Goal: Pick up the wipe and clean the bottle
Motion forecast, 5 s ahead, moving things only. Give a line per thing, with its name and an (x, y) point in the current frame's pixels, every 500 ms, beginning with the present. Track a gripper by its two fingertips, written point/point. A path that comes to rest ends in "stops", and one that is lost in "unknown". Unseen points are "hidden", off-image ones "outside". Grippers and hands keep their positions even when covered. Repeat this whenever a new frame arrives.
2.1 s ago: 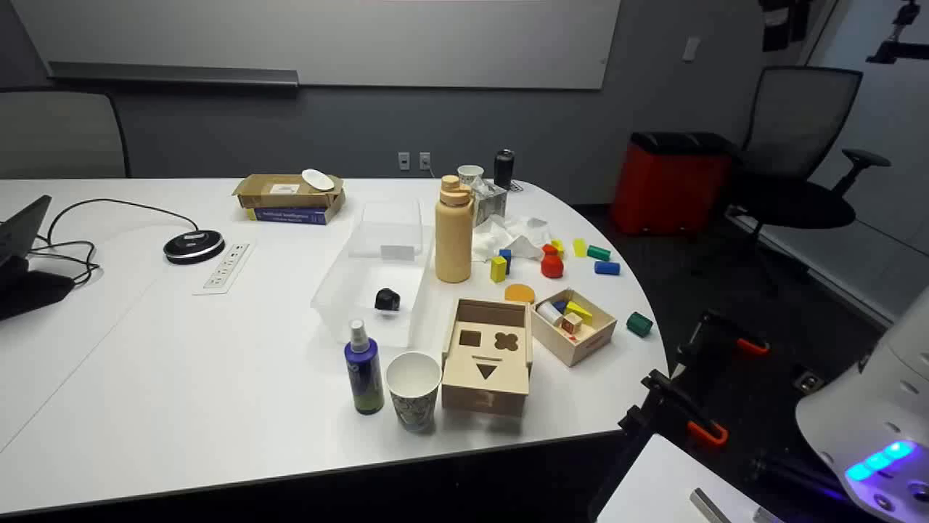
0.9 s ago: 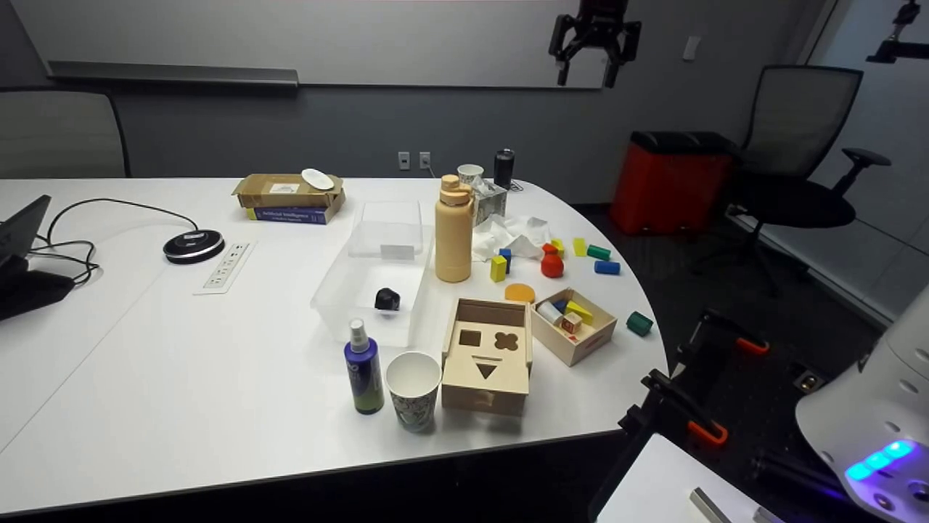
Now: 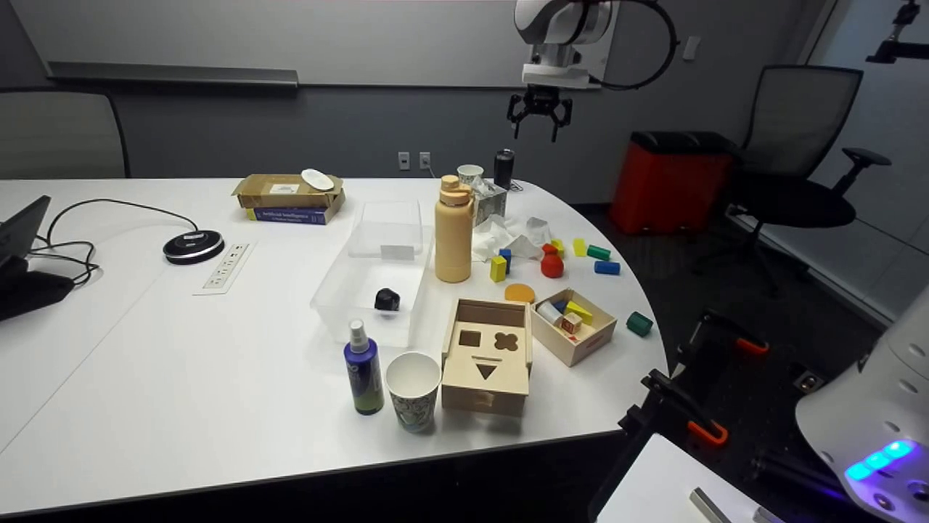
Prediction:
white wipe: (528, 235) (528, 235) (528, 236) (528, 236) (528, 237) (522, 223) (507, 183) (475, 149) (451, 160) (452, 182) (457, 188)
gripper: (552, 141)/(518, 138) (553, 184)/(522, 182) (552, 222)/(522, 220) (539, 234)/(519, 232) (529, 226)/(526, 225) (526, 212)/(526, 212) (516, 159)/(515, 159) (478, 118)/(478, 118) (447, 138)/(446, 138) (454, 171)/(453, 171) (458, 173)/(457, 173)

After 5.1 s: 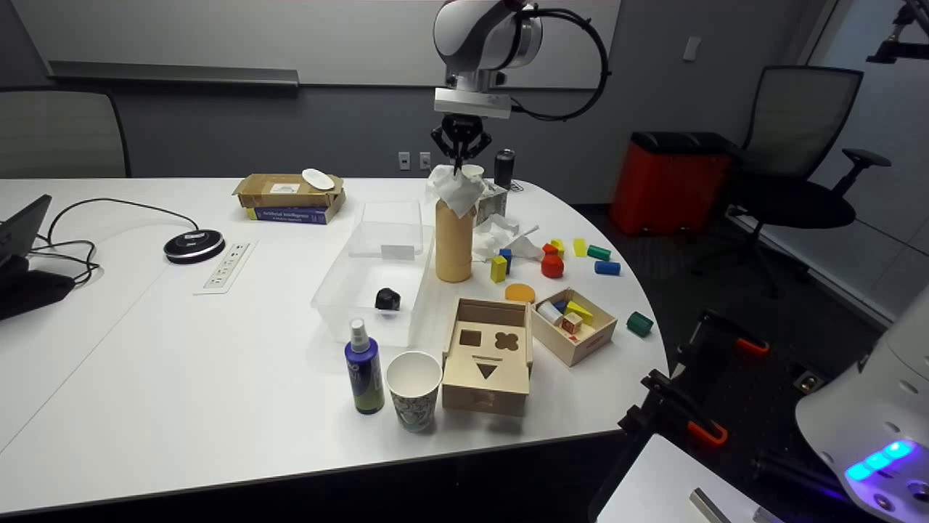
white wipe: (457, 189) (471, 202) (480, 194) (473, 184) (462, 177) (457, 172) (454, 180) (452, 185) (449, 189) (460, 188) (463, 186)
gripper: (458, 173)/(457, 173) (474, 185)/(473, 185) (488, 172)/(488, 172) (477, 158)/(477, 158) (467, 152)/(467, 152) (464, 150)/(463, 150) (461, 158)/(460, 158) (452, 162)/(452, 161) (445, 173)/(445, 173) (466, 170)/(465, 170) (469, 166)/(469, 165)

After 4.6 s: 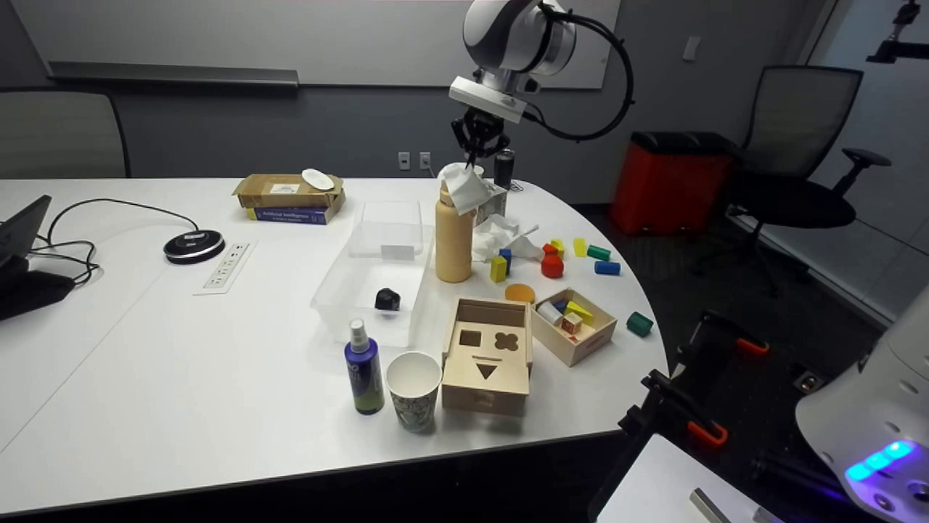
white wipe: (464, 189) (463, 185) (459, 188) (453, 190) (457, 190) (460, 190) (459, 193) (459, 193) (457, 193) (463, 158) (505, 163)
gripper: (470, 169)/(470, 169) (466, 164)/(466, 164) (459, 166)/(458, 166) (450, 170)/(450, 170) (457, 176)/(457, 176) (460, 170)/(459, 169) (459, 174)/(459, 174) (457, 178)/(457, 178) (457, 175)/(456, 175) (464, 138)/(464, 138) (525, 131)/(525, 130)

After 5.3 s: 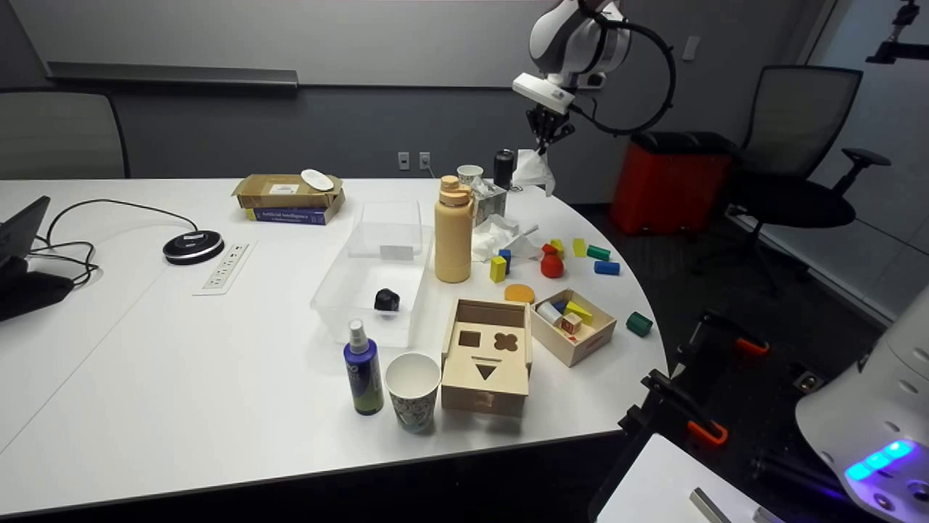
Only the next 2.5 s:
white wipe: (533, 171) (530, 203) (519, 214) (517, 230) stops
gripper: (542, 152)/(542, 152) (538, 186)/(538, 186) (525, 185)/(521, 182) (529, 184)/(511, 175) (524, 140)/(494, 129) (537, 97)/(499, 92)

